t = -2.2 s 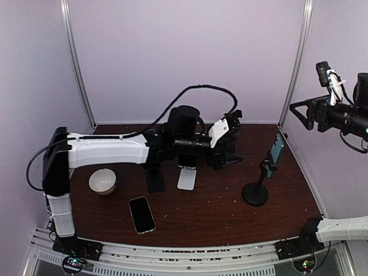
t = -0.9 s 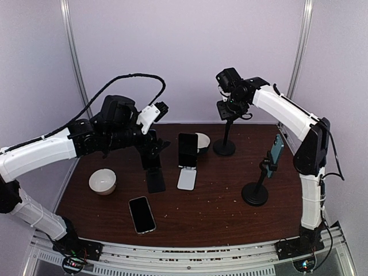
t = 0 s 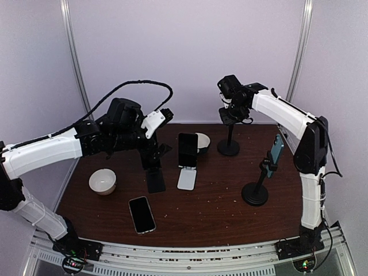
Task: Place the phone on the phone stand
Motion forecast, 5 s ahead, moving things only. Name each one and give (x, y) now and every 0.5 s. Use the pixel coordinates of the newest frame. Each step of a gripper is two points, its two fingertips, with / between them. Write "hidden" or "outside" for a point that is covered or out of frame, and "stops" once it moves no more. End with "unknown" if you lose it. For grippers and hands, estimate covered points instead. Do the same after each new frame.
black phone with light rim: (142, 214) (142, 214) (142, 214) (142, 214) (145, 219) (149, 225) (154, 228) stops
black round-base phone stand: (230, 136) (220, 164) (213, 181) stops
left gripper: (172, 148)/(163, 145) (156, 157)/(146, 155) (143, 174)/(133, 174) (141, 197)/(133, 198) (140, 212)/(136, 208) (137, 218)/(137, 208) (130, 206)/(131, 195) (124, 207)/(125, 196) (118, 205)/(121, 194) (119, 203)/(123, 193) (121, 202)/(126, 192)
right gripper: (227, 123)/(233, 122) (218, 157)/(224, 157) (210, 179)/(218, 179) (205, 180)/(217, 180) (198, 186)/(211, 187) (180, 201)/(193, 204) (137, 230)/(152, 239) (127, 232)/(139, 241) (142, 228)/(153, 238) (148, 229)/(159, 238) (150, 232)/(161, 240)

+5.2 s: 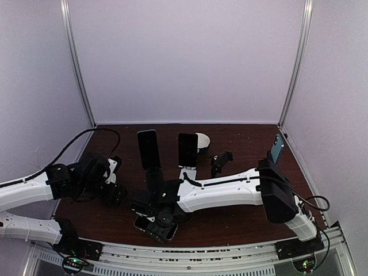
black phone with light rim: (156, 226) (156, 205) (157, 175) (161, 171) (166, 181) (188, 188) (199, 189) (238, 158) (264, 144) (262, 151) (259, 154)
left gripper: (122, 202)/(127, 191) (133, 186)/(135, 181) (142, 169)/(142, 164) (149, 165)/(151, 160) (158, 174)/(158, 170) (180, 180)/(180, 176) (189, 181)/(188, 177) (203, 157)/(193, 141) (226, 170)/(220, 161) (221, 172)/(216, 164) (222, 168)/(217, 163)
right gripper: (151, 233)/(162, 241) (160, 220)/(169, 228) (158, 194)/(164, 199) (158, 187)/(166, 192) (174, 179)/(191, 193) (192, 191)/(199, 170) (199, 193)/(202, 189) (239, 161)/(240, 157) (263, 146)/(264, 143) (260, 153)/(261, 150) (258, 156)/(259, 153)

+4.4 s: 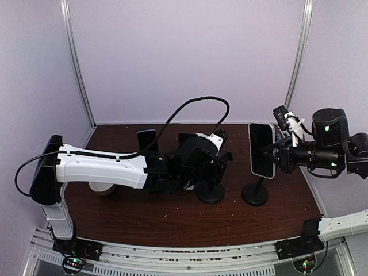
black phone with light rim: (262, 150) (260, 154) (253, 157) (234, 167) (222, 171) (211, 175) (210, 174) (212, 172) (207, 157) (207, 150) (208, 157)
black round-base phone stand: (213, 181) (214, 181) (213, 186) (203, 198) stops
left gripper: (221, 174)/(216, 164) (221, 168)/(216, 163) (220, 172)/(215, 166) (206, 184)/(202, 176) (199, 186)/(190, 164) (196, 185)/(188, 162) (204, 174)/(205, 170) (212, 171)/(213, 168) (207, 156)/(209, 153) (207, 148)/(208, 145) (209, 155)/(210, 152)
right gripper: (260, 152)/(262, 149) (259, 156)/(260, 153) (252, 159)/(254, 157) (233, 171)/(234, 168) (222, 175)/(223, 172) (212, 179)/(214, 176) (211, 178)/(213, 175) (213, 175)/(215, 172) (224, 178)/(234, 167) (220, 182)/(233, 169) (217, 184)/(227, 174)

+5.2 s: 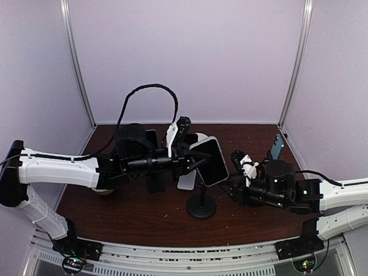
black phone with light rim: (209, 161) (205, 166) (206, 170) (214, 166) (204, 154) (204, 154) (207, 156) (206, 157) (203, 156) (205, 154) (208, 152)
left gripper: (209, 159)/(210, 156) (207, 163)/(207, 159) (209, 167)/(208, 163) (217, 165)/(216, 162) (208, 151)/(207, 148) (207, 151)/(207, 148) (210, 154)/(210, 150) (207, 155)/(208, 152) (204, 154)/(205, 151) (208, 152)/(208, 149) (210, 151)/(209, 147)
right gripper: (217, 183)/(225, 176) (221, 180)/(228, 176) (224, 178)/(230, 176) (223, 181)/(228, 177) (214, 184)/(222, 176) (212, 178)/(217, 173) (214, 176)/(219, 172) (214, 176)/(218, 173) (213, 175)/(217, 172) (214, 172)/(219, 169) (216, 172)/(220, 169)

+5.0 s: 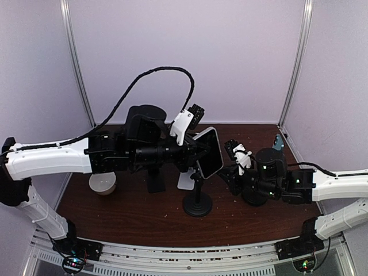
black phone with light rim: (208, 152) (209, 152) (210, 151) (209, 153) (207, 153) (206, 156) (202, 173) (203, 177) (205, 173) stops
left gripper: (210, 151)/(209, 147) (211, 150)/(210, 146) (212, 150)/(211, 146) (210, 152)/(209, 148) (207, 154)/(206, 151) (205, 157)/(205, 154) (201, 174)/(200, 171) (200, 177)/(200, 174) (203, 173)/(202, 170) (201, 173)/(200, 167) (197, 179)/(188, 160)
right gripper: (216, 172)/(220, 169) (217, 171)/(221, 168) (218, 170)/(222, 167) (218, 169)/(223, 166) (219, 167)/(224, 164) (219, 169)/(223, 166) (221, 170)/(230, 162) (219, 174)/(229, 164) (214, 180)/(222, 168) (210, 184)/(213, 180) (212, 185)/(214, 181)

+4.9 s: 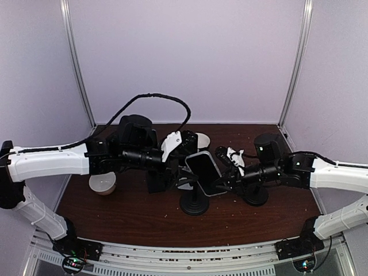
black phone with light rim: (206, 174) (202, 172) (200, 171) (197, 170) (195, 172) (193, 173) (191, 175) (194, 166) (191, 154) (189, 148) (192, 150)
left gripper: (198, 179)/(189, 159) (192, 181)/(184, 162) (191, 183)/(183, 163) (189, 184)/(182, 165) (189, 181)/(184, 166) (189, 177)/(187, 168) (189, 173)/(190, 170) (191, 164)/(192, 161) (188, 152)/(189, 149) (185, 145)/(186, 142) (188, 148)/(189, 144)
right gripper: (212, 185)/(214, 181) (209, 183)/(211, 179) (205, 183)/(208, 179) (202, 182)/(204, 178) (200, 183)/(202, 180) (198, 185)/(200, 182) (196, 187)/(198, 183) (202, 184)/(211, 170) (202, 179)/(212, 169) (202, 180)/(211, 170) (205, 177)/(214, 168)

